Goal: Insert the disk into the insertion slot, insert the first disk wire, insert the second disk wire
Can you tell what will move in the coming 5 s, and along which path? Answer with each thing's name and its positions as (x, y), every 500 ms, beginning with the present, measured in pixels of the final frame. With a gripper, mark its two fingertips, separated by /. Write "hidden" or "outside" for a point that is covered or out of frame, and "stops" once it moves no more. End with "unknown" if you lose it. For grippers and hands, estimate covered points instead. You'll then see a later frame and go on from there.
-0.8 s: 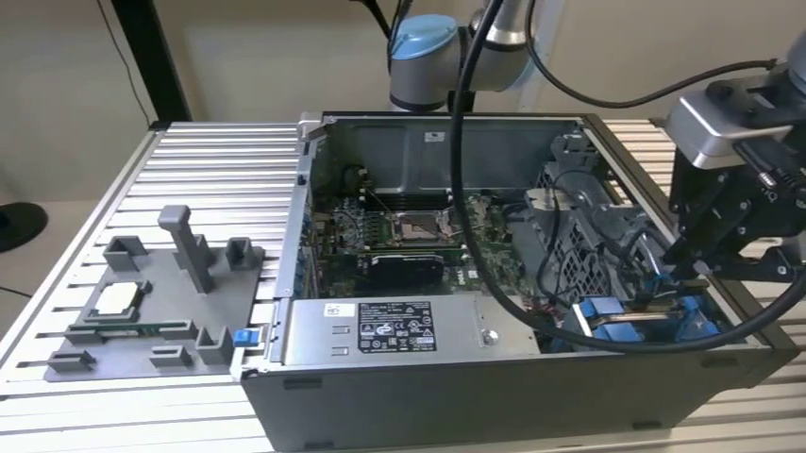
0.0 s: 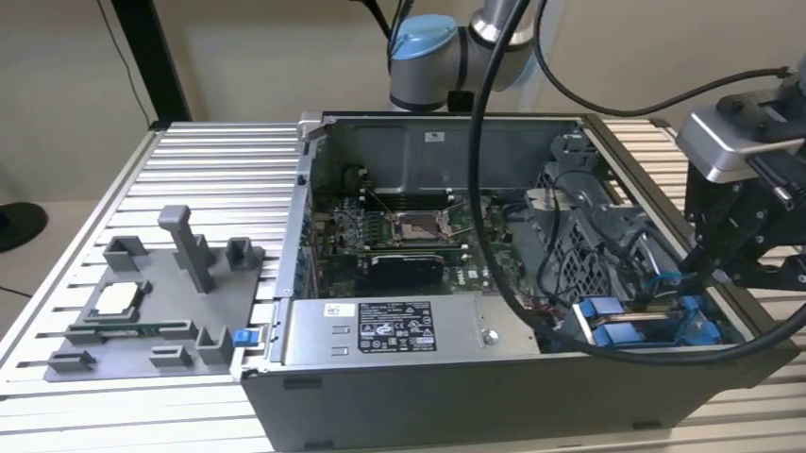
gripper: (675, 229)/(734, 310) (675, 236)/(733, 316) (689, 283)/(689, 283) (685, 281)/(685, 281) (683, 284)/(683, 284) (681, 286)/(681, 286) (674, 288)/(674, 288) (669, 290)/(669, 290) (677, 288)/(677, 288) (670, 287)/(670, 287) (668, 286)/(668, 286)

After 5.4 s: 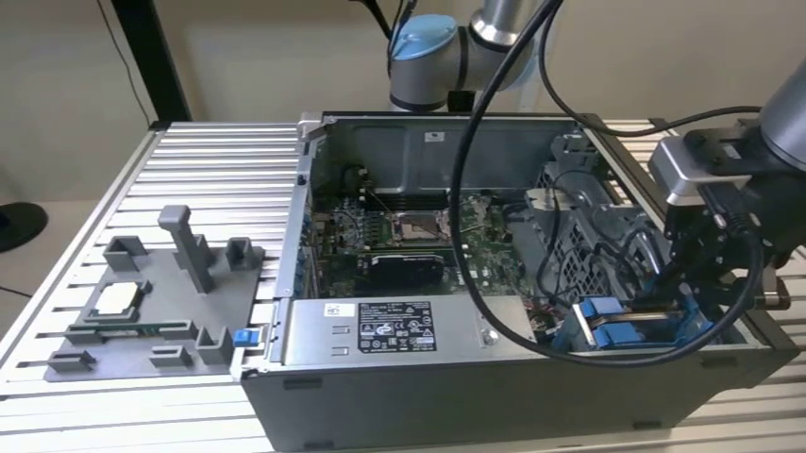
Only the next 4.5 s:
gripper: (667, 287)/(667, 287) (669, 289)/(669, 289) (667, 289)/(667, 289) (666, 290)/(666, 290) (664, 291)/(664, 291) (661, 295)/(661, 295) (649, 254)/(686, 332) (656, 244)/(694, 324) (665, 231)/(707, 311) (675, 216)/(720, 298)

